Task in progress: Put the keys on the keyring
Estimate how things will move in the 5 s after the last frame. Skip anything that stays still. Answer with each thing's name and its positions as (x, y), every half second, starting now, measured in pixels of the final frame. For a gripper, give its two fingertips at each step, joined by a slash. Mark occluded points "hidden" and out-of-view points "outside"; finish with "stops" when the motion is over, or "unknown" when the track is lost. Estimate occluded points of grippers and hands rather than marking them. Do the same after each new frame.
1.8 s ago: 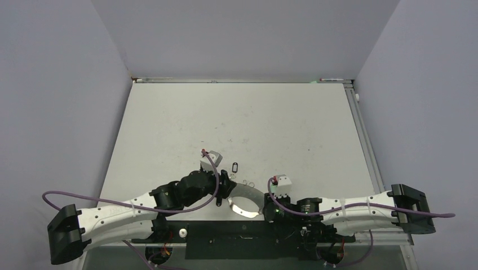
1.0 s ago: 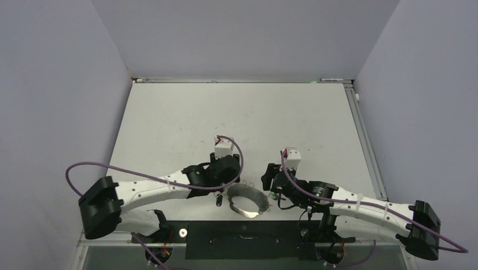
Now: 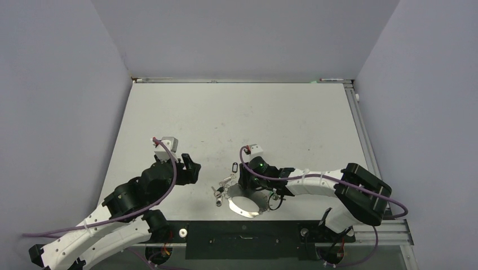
large metal keyring plate: (246, 200) (246, 199) (246, 198) (246, 195) (245, 197) (243, 200) (241, 203) (241, 200) (241, 196) (235, 188) (234, 190)
second key with black tag: (219, 198) (220, 198) (220, 198) (224, 196) (226, 206) (227, 215) (228, 225) (240, 221) (252, 216) hidden (224, 201)
robot's left gripper: (186, 164)/(199, 165) (185, 165)/(199, 166) (185, 165)/(199, 166) (190, 166)/(202, 169) (215, 167)/(223, 176) (236, 184)/(238, 192) (241, 188)/(242, 192) (242, 191)/(243, 193) (233, 178)/(236, 196) (230, 171)/(238, 186) (235, 176)/(238, 185)
robot's right gripper: (239, 182)/(246, 180) (241, 181)/(245, 180) (243, 181)/(243, 181) (242, 176)/(243, 176) (242, 184)/(242, 184) (242, 190)/(242, 189) (241, 191)/(241, 191) (241, 190)/(241, 190) (234, 183)/(234, 183) (231, 174)/(232, 174) (233, 182)/(233, 181)

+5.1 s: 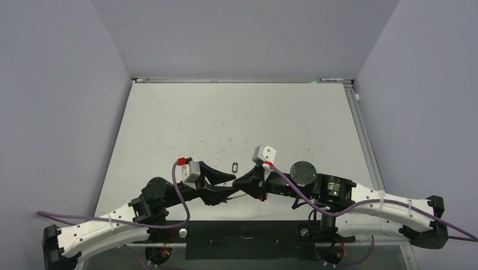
second key with black tag: (224, 201) (220, 205) (215, 209) hidden hidden hidden (214, 206) stops
robot's left gripper: (236, 178)/(238, 187) (236, 184)/(237, 193) (236, 189)/(237, 192) (236, 186)/(237, 189) (233, 184)/(234, 187) (232, 183)/(233, 186) (233, 185)/(233, 187) stops
robot's right gripper: (233, 184)/(233, 184) (230, 189)/(230, 189) (228, 189)/(228, 189) (226, 197)/(229, 184) (240, 179)/(245, 168) (227, 188)/(229, 181) (226, 188)/(227, 183) (227, 184)/(229, 180) (228, 188)/(230, 181) stops

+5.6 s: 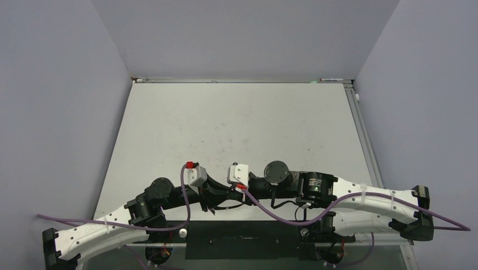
large metal keyring plate: (228, 198) (229, 201) (230, 203) (229, 211) (223, 242) (221, 240) (219, 237) (221, 223) (227, 203) stops
key with green tag: hidden hidden hidden hidden (252, 232) (252, 233) (251, 233) (248, 226) (244, 214) stops
second key with black tag: (212, 210) (213, 213) (211, 213) (209, 217) (201, 242) (200, 240) (199, 236) (200, 226) (201, 213) stops
robot's left gripper: (234, 192)/(235, 194) (234, 195)/(234, 197) (232, 192)/(232, 194) (231, 188)/(231, 188) (224, 171)/(226, 175) (193, 160)/(204, 167) (183, 164)/(194, 170) (183, 164)/(194, 171) (183, 164)/(194, 171) (188, 166)/(201, 173) (221, 180)/(232, 188)
robot's right gripper: (226, 197)/(226, 194) (227, 198)/(227, 198) (231, 193)/(231, 193) (237, 193)/(237, 193) (235, 184)/(243, 174) (228, 223)/(238, 211) (215, 226)/(224, 212) (231, 198)/(240, 186) (234, 183)/(245, 174) (250, 183)/(260, 180) (262, 165)/(273, 163)

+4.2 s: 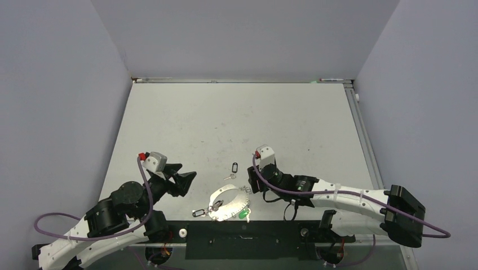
large metal keyring plate: (229, 202) (229, 202) (229, 202) (229, 202) (229, 202) (229, 202) (230, 199) (243, 185) (226, 197) (233, 196) (231, 198)
key with green tag: (244, 214) (244, 214) (244, 214) (244, 214) (244, 214) (244, 214) (244, 207) hidden (217, 207) hidden (237, 220)
second key with black tag: (201, 213) (201, 213) (201, 213) (201, 213) (201, 213) (201, 213) (204, 209) (235, 192) (221, 215) (237, 206) (235, 211)
robot's left gripper: (184, 165)/(195, 172) (209, 172)/(222, 179) (232, 182)/(240, 191) (240, 186)/(244, 190) (244, 186)/(245, 187) (246, 186)/(246, 186) (246, 181)/(246, 181) (239, 179)/(239, 179) (229, 188)/(229, 188) (228, 191)/(228, 191) (228, 193)/(228, 193)
robot's right gripper: (249, 180)/(259, 175) (258, 173)/(268, 172) (262, 166)/(274, 163) (263, 167)/(274, 163) (262, 167)/(273, 164) (263, 167)/(274, 164) (265, 168)/(275, 163) (253, 175)/(257, 166) (237, 180)/(239, 172) (227, 196)/(227, 189) (228, 195)/(228, 189)

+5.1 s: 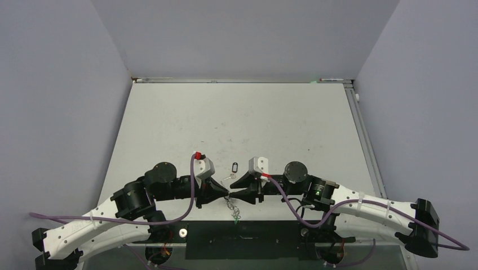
large metal keyring plate: (230, 199) (226, 200) (226, 201) (228, 203) (231, 201) (244, 193) (259, 182) (262, 181) stops
key with green tag: (237, 220) (228, 223) (227, 223) (227, 224) (229, 224) (239, 214) (252, 203) (254, 201) stops
second key with black tag: (235, 213) (225, 211) (223, 208) (225, 211) (228, 212) (240, 205) (253, 196) (256, 194) stops
robot's left gripper: (228, 193)/(228, 193) (229, 194)/(229, 194) (231, 194)/(231, 194) (231, 193)/(232, 197) (228, 186)/(231, 200) (209, 163)/(222, 173) (216, 165)/(228, 171) (229, 170)/(236, 174) stops
robot's right gripper: (229, 194)/(229, 188) (228, 196)/(228, 192) (228, 197)/(228, 195) (228, 200)/(228, 200) (232, 199)/(231, 199) (249, 183)/(249, 183) (263, 176)/(263, 176) (266, 175)/(266, 174) stops

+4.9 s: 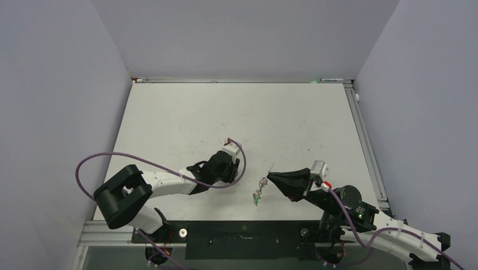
large metal keyring plate: (264, 180) (264, 180) (263, 181) (262, 181) (262, 181) (260, 180) (256, 180) (255, 171) (248, 176) (244, 185) (239, 188)
silver key with black tag: hidden hidden hidden hidden (237, 174) (235, 175) (230, 180) (224, 185) (228, 193) (232, 192) (235, 187)
key with green tag: (255, 201) (255, 201) (255, 201) (254, 201) (254, 200) (251, 199) (247, 198) (246, 190) (244, 194) (246, 205) (239, 210)
second key with black tag: (258, 194) (257, 194) (257, 194) (256, 195) (256, 194) (253, 193) (249, 193) (247, 183) (242, 188) (239, 200) (234, 202)
robot's left gripper: (233, 170)/(238, 172) (231, 167)/(237, 170) (232, 172)/(234, 173) (235, 172)/(235, 172) (238, 172)/(238, 172) (236, 172)/(236, 172) (229, 177)/(229, 177) (221, 183)/(221, 183) (224, 190)/(224, 190) (228, 185)/(228, 185) (233, 179)/(233, 179)
robot's right gripper: (267, 175)/(267, 175) (266, 175)/(266, 175) (265, 175)/(265, 175) (264, 175)/(265, 175) (265, 175)/(265, 175) (262, 173)/(262, 173) (257, 176)/(257, 176) (260, 167)/(260, 166) (255, 169)/(255, 169) (248, 184)/(248, 183) (247, 180)/(247, 179)

